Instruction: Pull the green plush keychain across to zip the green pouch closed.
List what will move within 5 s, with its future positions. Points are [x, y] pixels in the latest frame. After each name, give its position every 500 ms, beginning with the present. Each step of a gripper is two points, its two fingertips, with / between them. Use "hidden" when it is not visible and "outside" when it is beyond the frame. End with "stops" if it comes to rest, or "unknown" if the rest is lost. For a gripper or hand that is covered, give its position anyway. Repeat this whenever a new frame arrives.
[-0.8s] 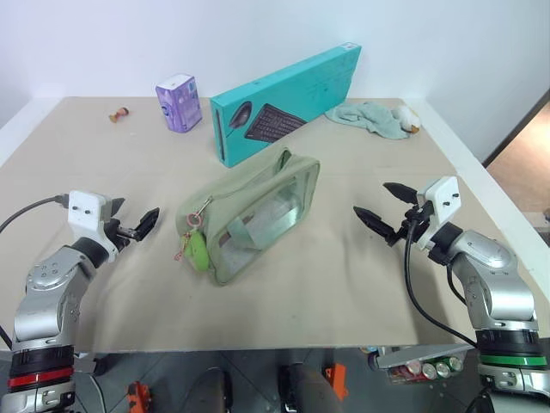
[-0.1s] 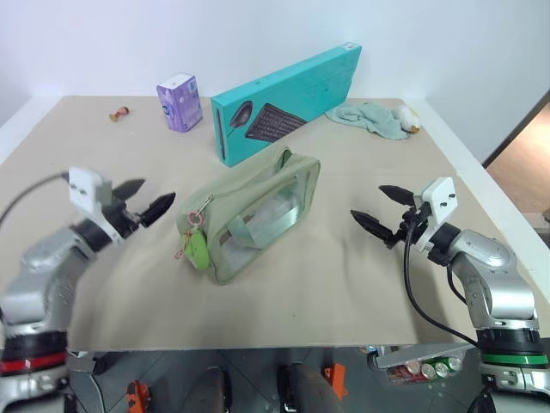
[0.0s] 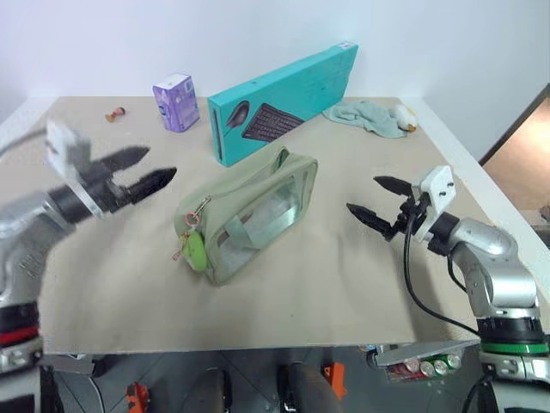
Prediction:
green pouch with clear window: [248, 214] [247, 214] [250, 208] [256, 201] [277, 208] [286, 210] stops
green plush keychain: [193, 249] [192, 250] [181, 231] [178, 214] [197, 203] [206, 197] [207, 190] [206, 179] [242, 145] [267, 160] [271, 168]
left gripper: [150, 148]/[177, 168] [204, 172]/[217, 201] [202, 171]/[217, 201] [201, 168]/[217, 198] [194, 159]/[212, 186] [189, 175]/[207, 200] [188, 177]/[209, 202] [198, 178]/[204, 182] [235, 145]/[240, 151] [267, 167]/[272, 174] [275, 174]/[277, 203]
right gripper: [373, 178]/[346, 203] [333, 137]/[318, 174] [313, 151]/[302, 174] [303, 163]/[297, 175] [331, 183]/[320, 194] [344, 191]/[331, 200] stops

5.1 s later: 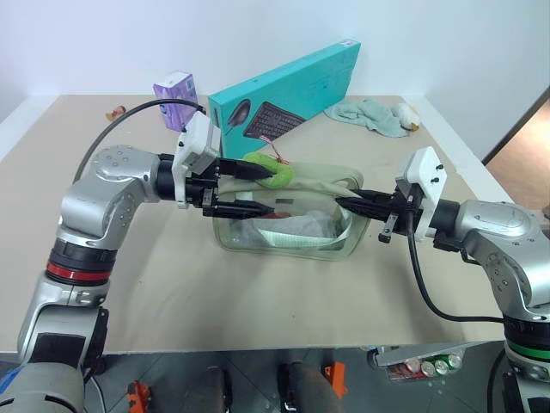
green pouch with clear window: [290, 211] [290, 211] [290, 211] [292, 211] [302, 212] [306, 213] [306, 213] [310, 213] [312, 211] stops
green plush keychain: [270, 169] [267, 168] [267, 167] [269, 167] [280, 171] [285, 172] [286, 172] [310, 142] [368, 142] [394, 178] [404, 203]
left gripper: [274, 174]/[275, 210] [211, 168]/[221, 198] [221, 181]/[228, 195] [226, 187]/[232, 194] [237, 190]/[242, 197] [241, 192]/[246, 198] [242, 191]/[247, 198] [244, 190]/[250, 197] [246, 189]/[251, 196] [249, 187]/[254, 193] [252, 184]/[257, 190]
right gripper: [347, 190]/[335, 200] [347, 190]/[335, 200] [347, 190]/[335, 199] [348, 187]/[331, 208] [312, 156]/[296, 199] [299, 156]/[287, 189] [300, 169]/[293, 182] [327, 138]/[320, 148] [385, 137]/[377, 147] [406, 176]/[399, 183] [413, 204]/[406, 208]

